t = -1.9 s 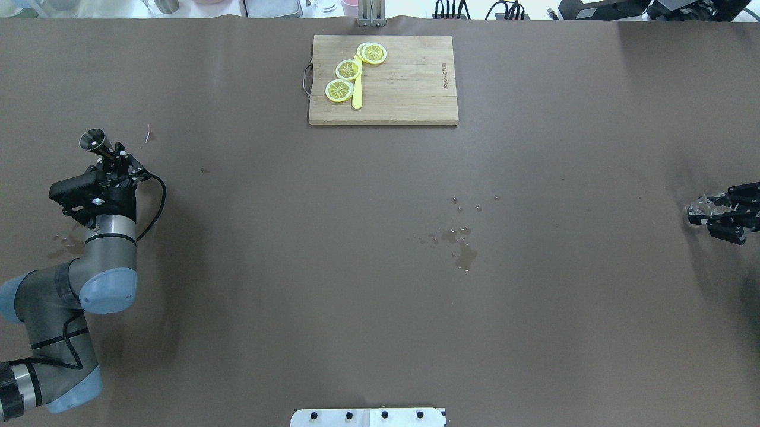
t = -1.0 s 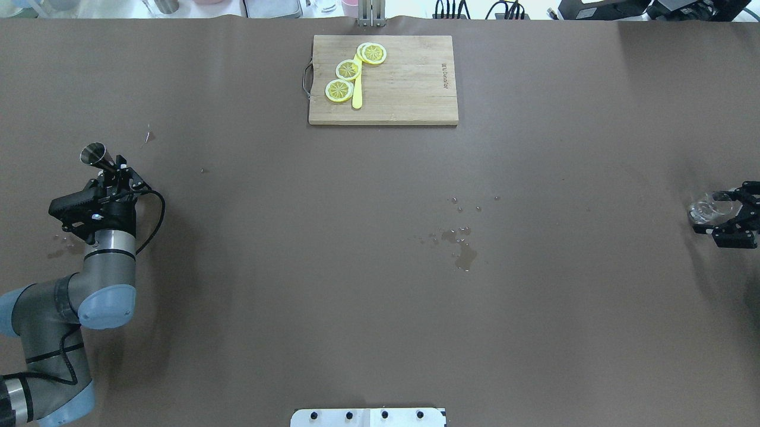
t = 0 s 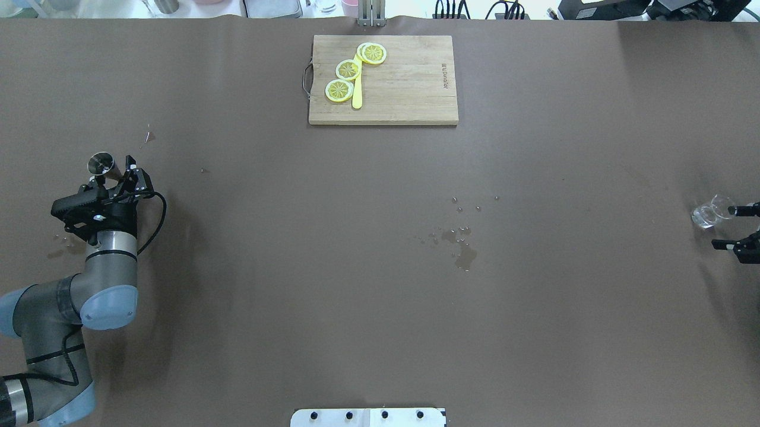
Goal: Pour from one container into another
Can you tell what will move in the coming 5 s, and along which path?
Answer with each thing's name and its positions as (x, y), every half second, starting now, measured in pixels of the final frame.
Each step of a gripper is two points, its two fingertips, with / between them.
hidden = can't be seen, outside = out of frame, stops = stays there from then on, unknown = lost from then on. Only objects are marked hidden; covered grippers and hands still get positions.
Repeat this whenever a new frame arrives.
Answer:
robot's left gripper: (106, 163)/(128, 157) (97, 168)/(139, 157) (85, 166)/(129, 154) (57, 162)/(107, 150) (37, 152)/(94, 141) (78, 145)/(137, 142) (157, 119)/(215, 132) (187, 114)/(239, 140) (140, 84)/(188, 118) (49, 61)/(95, 94) outside
robot's right gripper: (704, 240)/(719, 210) (725, 242)/(740, 212) (748, 245)/outside (754, 247)/outside outside outside outside outside outside outside outside

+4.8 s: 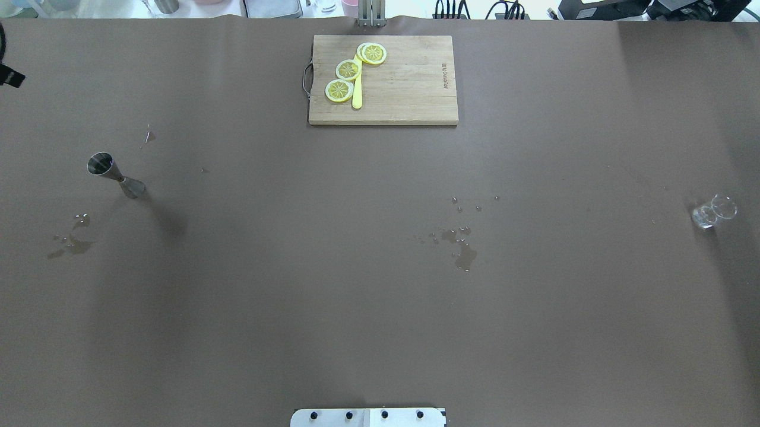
robot's left gripper: outside/(19, 83) outside outside outside outside outside outside outside stops

